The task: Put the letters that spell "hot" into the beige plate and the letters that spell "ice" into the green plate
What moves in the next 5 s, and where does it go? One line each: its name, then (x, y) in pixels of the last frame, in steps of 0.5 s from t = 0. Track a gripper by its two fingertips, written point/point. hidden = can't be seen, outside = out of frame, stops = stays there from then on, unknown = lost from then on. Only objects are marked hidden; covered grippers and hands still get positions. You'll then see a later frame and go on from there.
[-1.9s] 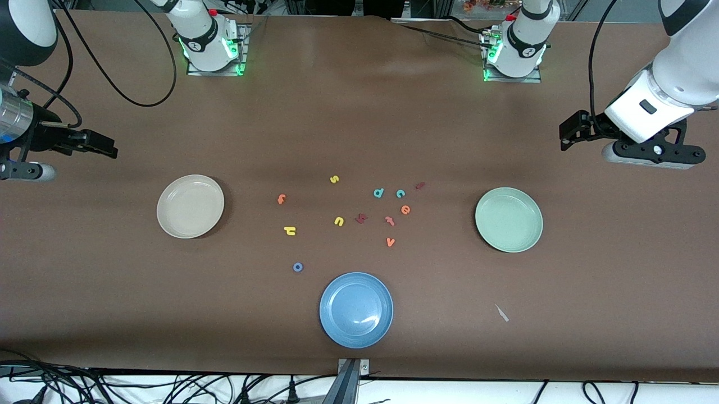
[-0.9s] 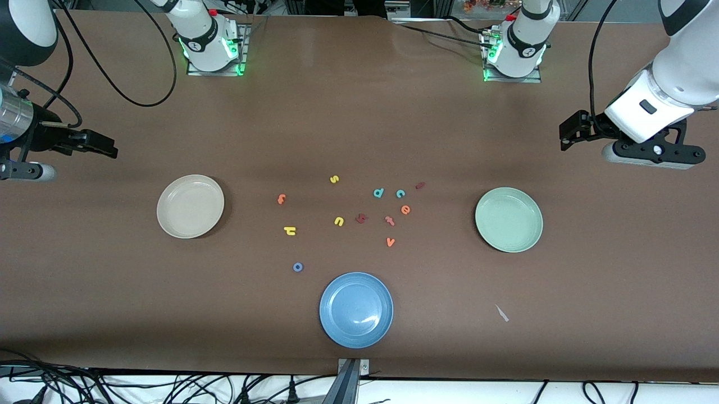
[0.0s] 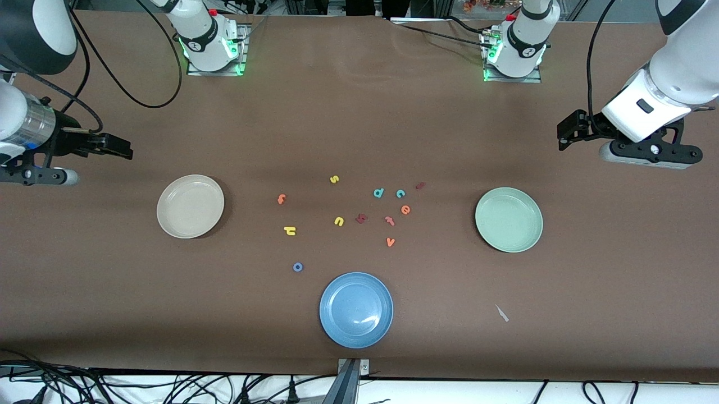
robot's left gripper: (561, 146)/(607, 151) (554, 150)/(599, 156) (505, 171)/(545, 180) (445, 194)/(480, 195) (411, 210)/(441, 204) (401, 214)/(419, 210) (393, 207)/(408, 203) (394, 206)/(408, 203) (398, 209)/(411, 206) (401, 210)/(409, 208) (438, 213)/(447, 211)
robot's right gripper: (89, 153)/(129, 156) (119, 160)/(157, 164) (176, 178)/(212, 185) (232, 200)/(263, 210) (259, 201)/(285, 210) (268, 197)/(293, 206) (273, 198)/(290, 204) (278, 199)/(283, 200) (253, 201)/(259, 202) (208, 208)/(213, 208) (172, 206)/(189, 207)

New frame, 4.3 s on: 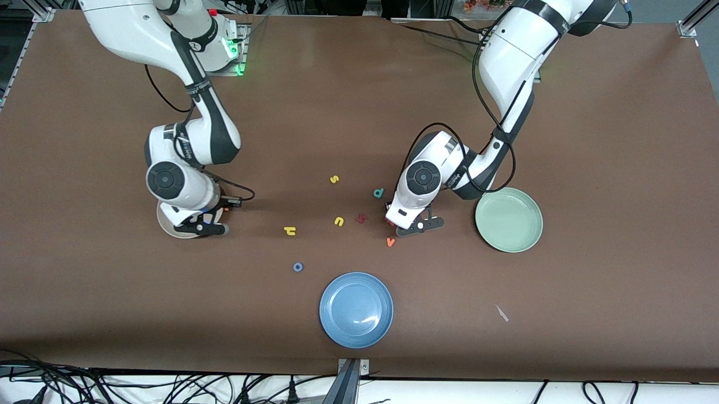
robot's left gripper: (400, 209)/(408, 207) (418, 212)/(426, 210) (477, 220)/(485, 218) (492, 222)/(500, 221) (482, 223)/(505, 221) (432, 208)/(462, 201) (392, 198)/(416, 188) (395, 196)/(408, 190) (393, 193)/(404, 188) stops
robot's right gripper: (223, 205)/(229, 206) (176, 209)/(186, 209) (180, 199)/(207, 208) (233, 202)/(245, 229) (266, 214)/(269, 243) (293, 213)/(294, 241) (293, 215)/(294, 242) (291, 217)/(292, 241) (291, 225)/(291, 237) (290, 227)/(291, 235) (246, 214)/(251, 221)

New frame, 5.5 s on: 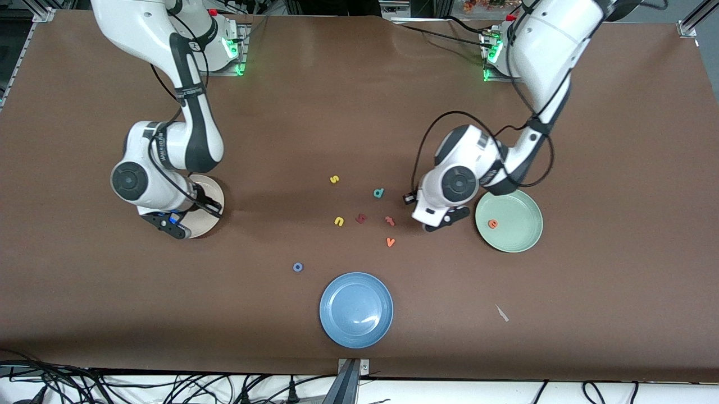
robot's left gripper: (415, 194)/(422, 191) (471, 201)/(479, 199) (501, 199)/(509, 199) (497, 203)/(519, 203) (472, 192)/(503, 196) (451, 178)/(478, 192) (433, 169)/(456, 187) (426, 173)/(441, 188) (419, 176)/(429, 189) (418, 179)/(426, 190) (421, 184)/(422, 185)
robot's right gripper: (208, 202)/(215, 206) (194, 200)/(208, 206) (222, 208)/(251, 217) (256, 224)/(286, 230) (275, 242)/(305, 244) (277, 256)/(307, 255) (280, 262)/(309, 260) (282, 264)/(308, 261) (287, 264)/(306, 263) (289, 267)/(303, 266) (290, 268)/(301, 267)

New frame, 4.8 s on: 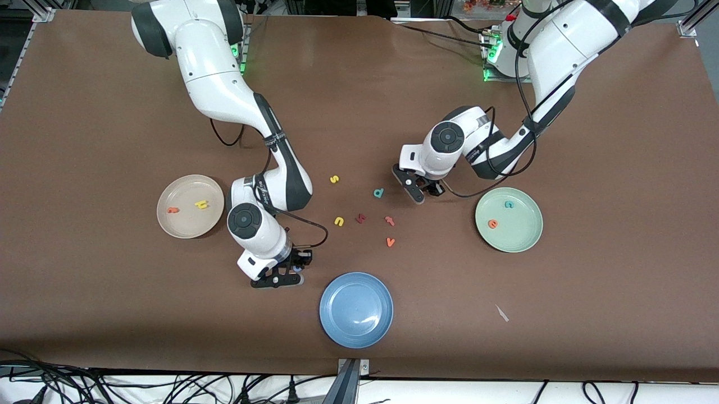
blue letter o: (298, 267) hidden hidden hidden hidden hidden (190, 204) stops
robot's left gripper: (419, 180)/(425, 188) (426, 187)/(427, 188) (465, 201)/(467, 202) (516, 225)/(518, 226) (511, 223)/(513, 225) (507, 219)/(524, 234) (517, 207)/(543, 229) (541, 191)/(571, 215) (539, 172)/(576, 193) (584, 187)/(626, 198) (576, 156)/(620, 157)
robot's right gripper: (290, 268)/(302, 267) (291, 268)/(300, 267) (291, 267)/(300, 266) (279, 255)/(289, 255) (214, 227)/(223, 227) (180, 201)/(188, 201) (167, 198)/(190, 199) (165, 196)/(194, 201) (163, 185)/(196, 189) (83, 136)/(124, 141) (75, 115)/(118, 120)

